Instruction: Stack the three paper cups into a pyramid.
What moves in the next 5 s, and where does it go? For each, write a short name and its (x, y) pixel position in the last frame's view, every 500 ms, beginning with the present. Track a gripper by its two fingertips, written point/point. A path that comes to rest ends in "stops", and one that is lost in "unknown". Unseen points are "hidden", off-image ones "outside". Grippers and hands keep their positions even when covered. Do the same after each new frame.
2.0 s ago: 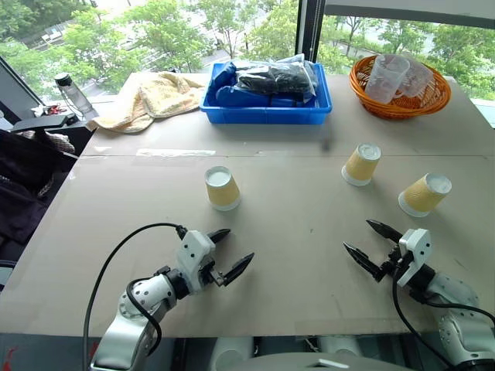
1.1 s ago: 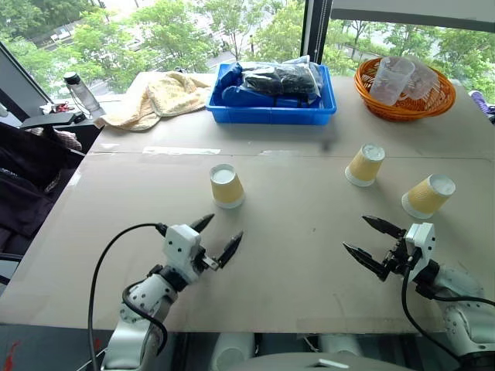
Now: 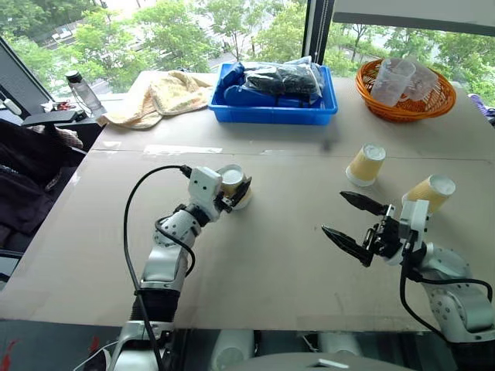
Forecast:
yellow paper cup: (234, 187) (278, 215) (275, 218) (275, 218) (275, 218) (275, 218) (270, 216) stops
yellow paper cup: (361, 165) (361, 165) (361, 165) (361, 165) (360, 162) (327, 208) (306, 221) (311, 220) (320, 226) (316, 228) (313, 225)
left gripper: (225, 167)/(251, 177) (273, 184)/(297, 206) (270, 147)/(293, 179) (241, 154)/(256, 189) (240, 155)/(255, 189) (231, 152)/(247, 188) (234, 158)/(247, 196) (241, 158)/(254, 197) (265, 145)/(276, 182) (275, 147)/(285, 184) (266, 153)/(276, 190)
right gripper: (322, 226)/(340, 192) (337, 224)/(358, 193) (350, 177)/(383, 160) (350, 151)/(384, 144) (353, 149)/(377, 145) (318, 201)/(337, 184) (294, 219)/(311, 197) (306, 220)/(324, 189) (350, 215)/(382, 190) (343, 234)/(371, 208) (325, 228)/(351, 205)

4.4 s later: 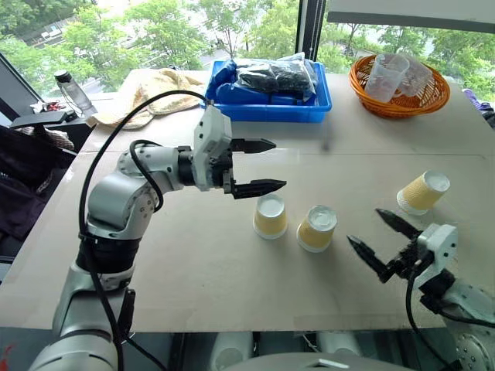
yellow paper cup: (316, 229) (314, 225) (311, 222) (306, 218) stops
yellow paper cup: (425, 194) (425, 194) (425, 194) (425, 194) (425, 194) (425, 194) (425, 194) (423, 192) (420, 187) (362, 184) (296, 188)
left gripper: (277, 146)/(287, 182) (268, 152)/(278, 189) (259, 158)/(268, 196) (251, 161)/(261, 200) (268, 159)/(275, 200) (285, 157)/(289, 199) (295, 156)/(298, 197) (285, 149)/(292, 188) (278, 148)/(288, 181) (253, 155)/(264, 187) (229, 165)/(241, 196)
right gripper: (346, 235)/(375, 209) (328, 229)/(355, 206) (310, 223)/(334, 203) (293, 216)/(316, 199) (332, 200)/(363, 186) (370, 184)/(411, 172) (411, 174)/(459, 171) (416, 176)/(454, 175) (417, 171)/(445, 169) (356, 172)/(377, 158) (285, 181)/(300, 155)

